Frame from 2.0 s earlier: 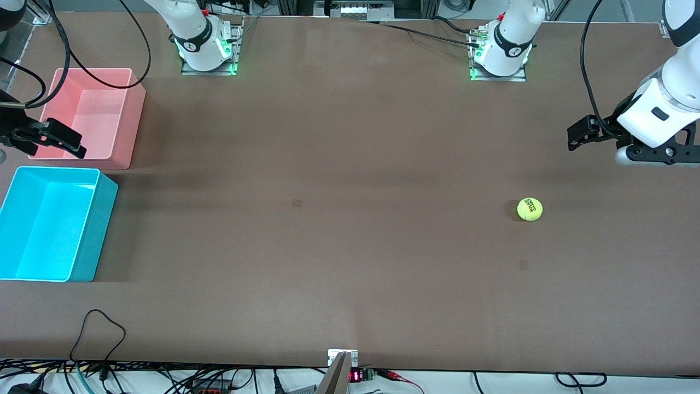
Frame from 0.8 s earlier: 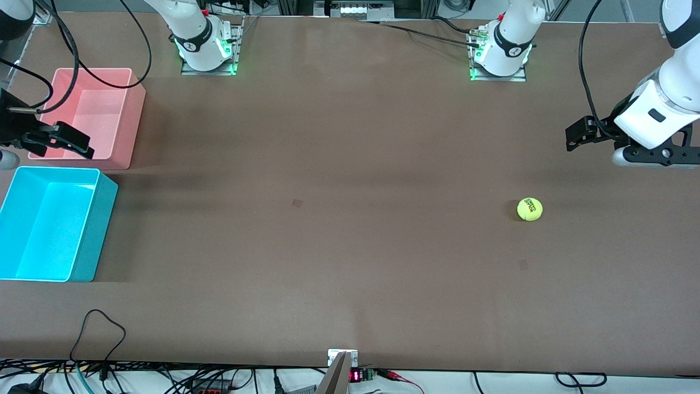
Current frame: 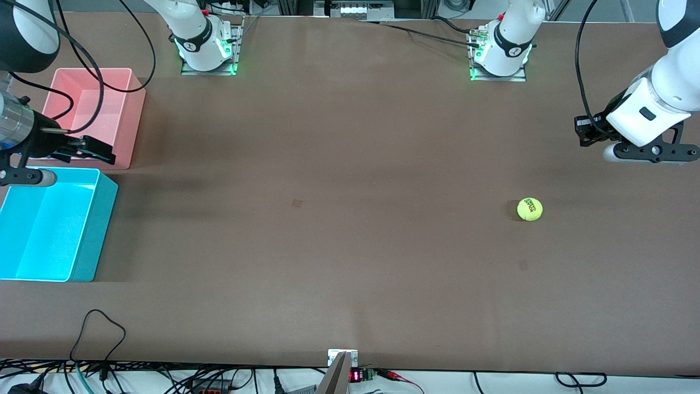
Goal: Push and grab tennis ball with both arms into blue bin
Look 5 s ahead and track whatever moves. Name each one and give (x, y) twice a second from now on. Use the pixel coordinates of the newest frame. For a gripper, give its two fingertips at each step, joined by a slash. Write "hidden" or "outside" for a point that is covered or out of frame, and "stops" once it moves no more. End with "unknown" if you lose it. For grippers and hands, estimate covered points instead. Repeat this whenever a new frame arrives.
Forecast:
yellow tennis ball: (529, 209) (529, 209) (529, 209) (529, 209) (529, 209) (529, 209) (529, 209) (488, 207) (414, 201) (343, 195) (273, 188)
robot's left gripper: (582, 140)/(585, 140) (573, 138)/(575, 138) (572, 163)/(572, 163) (586, 190)/(586, 190) (583, 197)/(583, 197) (574, 201)/(574, 201) (562, 208)/(562, 208) (510, 208)/(510, 208) (487, 208)/(487, 208) (548, 191)/(548, 192) (569, 187)/(570, 187)
robot's right gripper: (72, 158)/(112, 160) (101, 153)/(139, 153) (110, 149)/(147, 148) (136, 157)/(169, 156) (143, 159)/(176, 157) (144, 160)/(177, 158) (144, 161)/(177, 159) (144, 161)/(177, 159) (144, 161)/(177, 159) (145, 161)/(178, 159) (152, 161)/(185, 159)

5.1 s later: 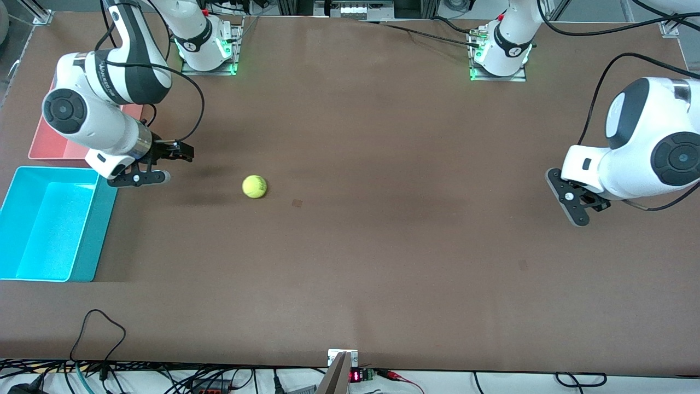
yellow tennis ball: (255, 186) (211, 180) (179, 175) (156, 172) (148, 168) stops
robot's left gripper: (573, 183)/(573, 184) (585, 160)/(593, 166) (575, 142)/(606, 165) (562, 137)/(601, 156) (562, 137)/(603, 154) (575, 131)/(619, 143) (561, 144)/(604, 143) (563, 134)/(607, 133) (576, 132)/(621, 129) stops
robot's right gripper: (155, 161)/(188, 159) (163, 165)/(194, 162) (161, 173)/(190, 172) (151, 179)/(179, 177) (149, 179)/(177, 177) (145, 181)/(173, 174) (134, 182)/(156, 162) (126, 185)/(140, 159) (126, 183)/(137, 156) (135, 179)/(145, 154) (134, 181)/(145, 156)

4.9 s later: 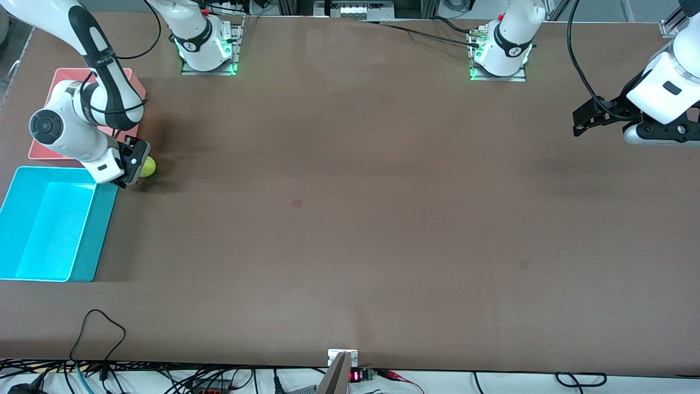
yellow tennis ball: (143, 166) (143, 168) (143, 169) (143, 171) (138, 178) (125, 188) (94, 195) (71, 188) (59, 190) (66, 191) (73, 191)
robot's right gripper: (134, 181)/(145, 155) (135, 181)/(146, 156) (135, 182)/(146, 157) (137, 180)/(146, 161) (136, 183)/(144, 165) (119, 197)/(134, 181) (82, 201)/(105, 189) (61, 188)/(85, 183) (48, 192)/(72, 189) (61, 190)/(83, 187) (60, 190)/(83, 187)

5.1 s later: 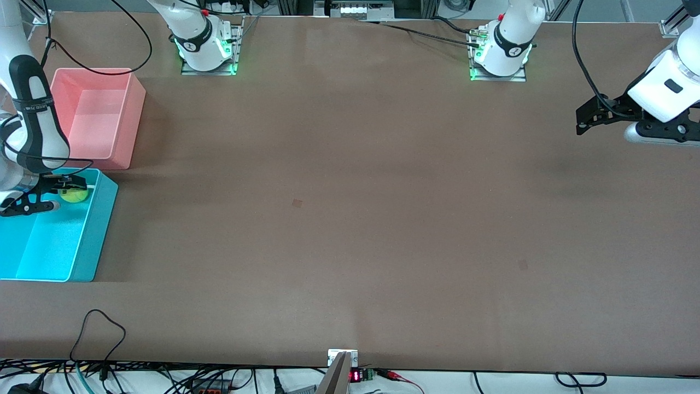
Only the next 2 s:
robot's right gripper: (58, 190)/(84, 187) (49, 194)/(81, 190) (24, 210)/(61, 203) (40, 187)/(82, 180) (68, 152)/(112, 149)

